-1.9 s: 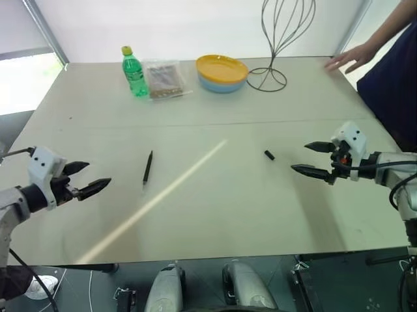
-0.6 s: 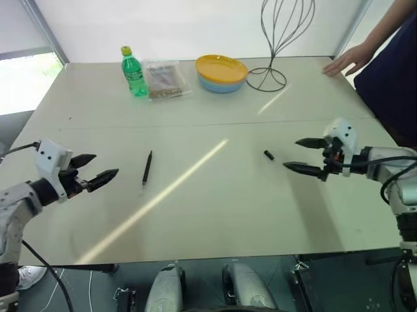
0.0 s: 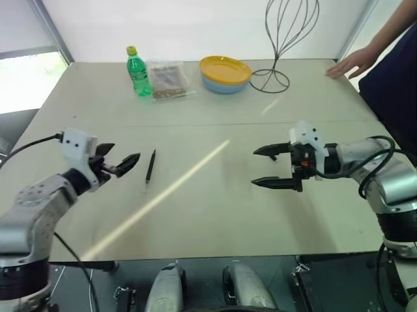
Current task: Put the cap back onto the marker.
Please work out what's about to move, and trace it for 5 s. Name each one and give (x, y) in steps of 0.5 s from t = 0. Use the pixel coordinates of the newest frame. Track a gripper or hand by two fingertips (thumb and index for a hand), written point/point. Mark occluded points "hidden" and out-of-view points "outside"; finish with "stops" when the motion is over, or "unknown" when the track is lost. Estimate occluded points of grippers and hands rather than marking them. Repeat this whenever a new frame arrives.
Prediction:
black marker pen: (147, 169) (147, 169) (148, 169) (145, 169) (136, 168) (151, 162) (154, 161) (153, 164) (151, 161) (171, 146) (186, 148)
small black marker cap: (269, 155) (269, 155) (269, 155) (269, 155) (269, 155) (269, 155) (269, 155) (269, 155) (268, 155) (239, 141) (229, 142)
left gripper: (115, 144)/(140, 153) (135, 164)/(158, 165) (141, 164)/(158, 162) (145, 163)/(151, 163) (139, 162)/(143, 164) (158, 157)/(160, 162) (164, 157)/(164, 162) (163, 161)/(164, 166) (160, 157)/(162, 162) (180, 142)/(180, 147) (195, 145)/(195, 150)
right gripper: (253, 153)/(251, 181) (249, 151)/(246, 180) (249, 153)/(244, 181) (251, 153)/(246, 180) (259, 150)/(251, 175) (278, 143)/(261, 160) (281, 144)/(261, 158) (274, 149)/(259, 159) (267, 152)/(265, 157) (235, 139)/(235, 144) (225, 140)/(224, 146)
human hand: (349, 79)/(331, 78) (347, 79)/(329, 78) (348, 79)/(331, 79) (350, 81)/(332, 80) (361, 86)/(338, 83) (364, 93)/(341, 88) (368, 99)/(344, 90) (366, 97)/(342, 90) (369, 99)/(345, 92) stops

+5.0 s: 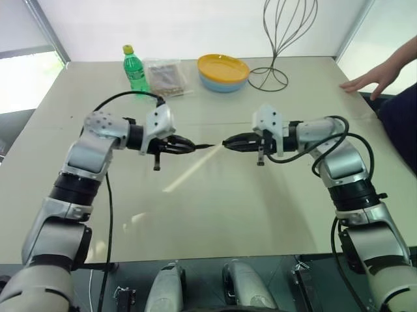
small black marker cap: (229, 142) (227, 144) (224, 146) (223, 146) (223, 147) (223, 148) (224, 148) (223, 148) (221, 150) (219, 149) (218, 144)
right gripper: (225, 140)/(224, 146) (223, 142)/(223, 148) (221, 144)/(220, 149) (220, 144)/(219, 150) (220, 145)/(219, 150) (220, 146)/(219, 151) (220, 146)/(219, 151) (219, 146)/(219, 151) (217, 148)/(217, 154) (215, 146)/(215, 151) (214, 142)/(214, 147)

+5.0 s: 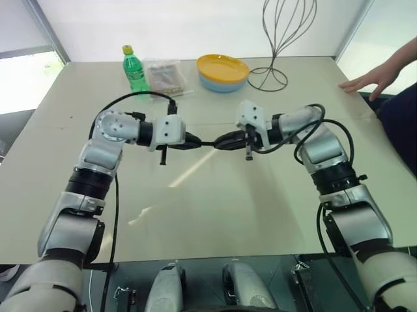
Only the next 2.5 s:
black marker pen: (192, 143) (195, 146) (175, 141) (152, 159) (157, 169) (166, 171)
small black marker cap: (218, 144) (220, 147) (196, 135) (162, 142) (163, 152) (171, 154)
left gripper: (201, 141)/(201, 146) (202, 144)/(202, 149) (181, 137)/(182, 142) (154, 154)/(158, 156) (152, 161)/(161, 163) (142, 155)/(167, 158)
right gripper: (214, 142)/(214, 147) (206, 138)/(207, 159) (231, 113)/(227, 144) (223, 136)/(222, 166) (221, 138)/(219, 168) (225, 136)/(222, 165)

